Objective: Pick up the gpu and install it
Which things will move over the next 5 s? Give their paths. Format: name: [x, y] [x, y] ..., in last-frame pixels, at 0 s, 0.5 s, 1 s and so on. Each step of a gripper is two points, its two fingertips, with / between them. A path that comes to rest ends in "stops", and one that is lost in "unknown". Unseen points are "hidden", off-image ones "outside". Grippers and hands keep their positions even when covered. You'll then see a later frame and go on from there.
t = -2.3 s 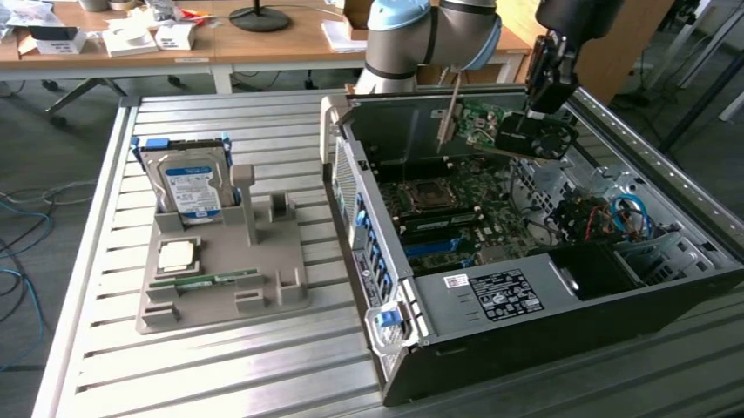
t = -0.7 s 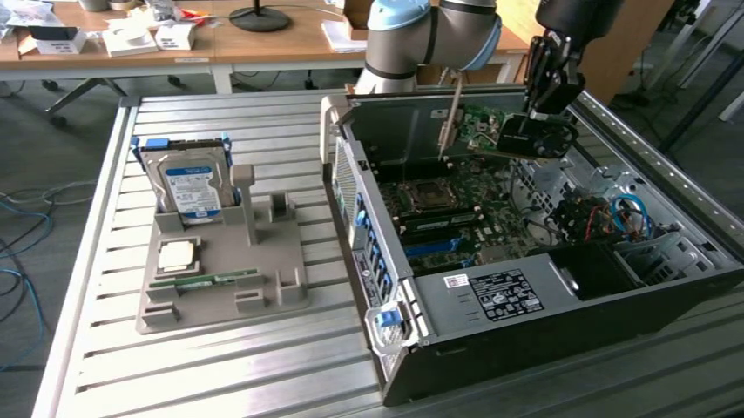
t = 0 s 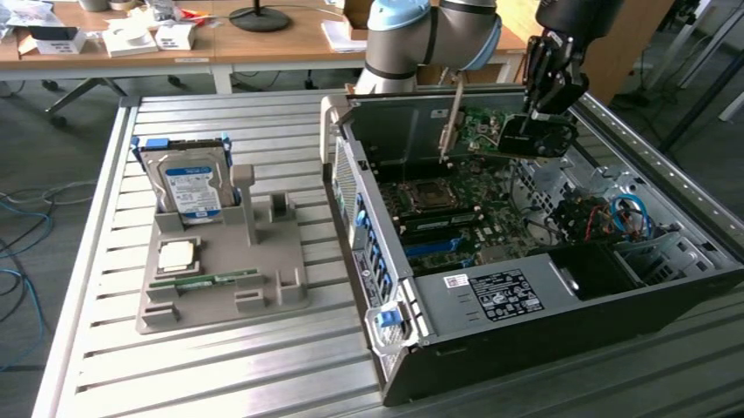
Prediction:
green graphics card with black cooler: [511, 132] [511, 133] [511, 134] [511, 134] [511, 135] [506, 139] [500, 144] [495, 149] [492, 152] [489, 156] [486, 159]
gripper: [526, 124]/[529, 131] [526, 124]/[530, 132] [526, 124]/[531, 132] [526, 124]/[532, 132] [524, 125]/[530, 133] [519, 129]/[525, 136] [513, 134]/[519, 141] [507, 140]/[513, 147] [505, 143]/[511, 150] [501, 146]/[507, 154] [498, 148]/[503, 156]

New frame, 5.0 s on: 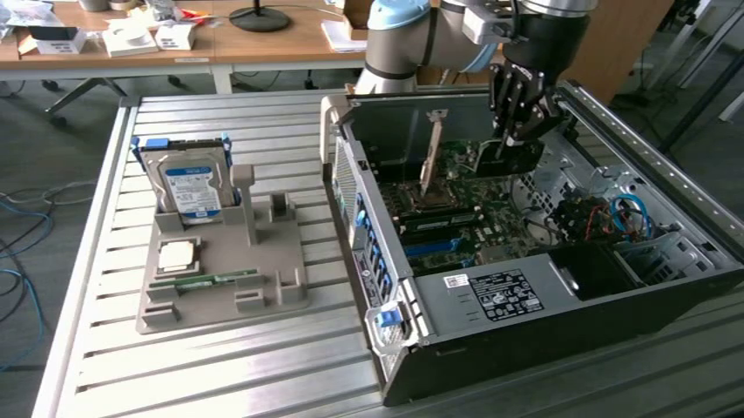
gripper: [498, 148]/[503, 156] [494, 150]/[499, 157] [494, 151]/[500, 159] [496, 153]/[501, 161] [497, 156]/[503, 163] [497, 156]/[503, 164] [497, 157]/[502, 164] [496, 159]/[501, 167] stops

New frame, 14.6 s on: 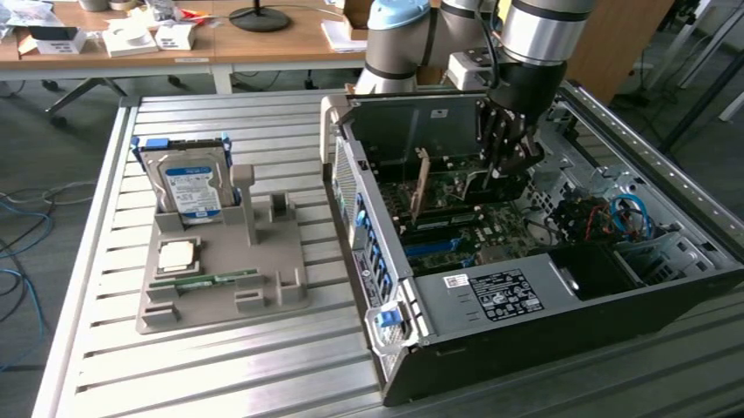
green graphics card with black cooler: [470, 187] [469, 189] [468, 189] [468, 189] [468, 189] [468, 191] [466, 193] [464, 196] [462, 197] stops
gripper: [485, 178]/[490, 186] [485, 180]/[490, 188] [484, 180]/[489, 188] [484, 180]/[489, 188] [484, 180]/[489, 188] [483, 181]/[488, 189] [482, 183]/[487, 191] [480, 187]/[485, 195] [479, 190]/[484, 198] stops

